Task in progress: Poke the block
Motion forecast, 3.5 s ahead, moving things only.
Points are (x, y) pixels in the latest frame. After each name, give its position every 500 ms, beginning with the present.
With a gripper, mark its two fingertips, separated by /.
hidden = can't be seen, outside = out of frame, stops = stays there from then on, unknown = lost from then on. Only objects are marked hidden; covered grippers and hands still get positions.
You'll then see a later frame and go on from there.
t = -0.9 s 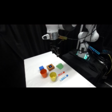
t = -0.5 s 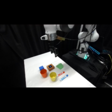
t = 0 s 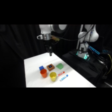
black robot gripper: (51, 56)/(48, 53) (49, 57)/(48, 55) (49, 60)/(49, 59) (51, 63)/(50, 63) (51, 65)/(51, 65) (52, 66)/(51, 66) (52, 64)/(51, 63) (53, 60)/(53, 59)

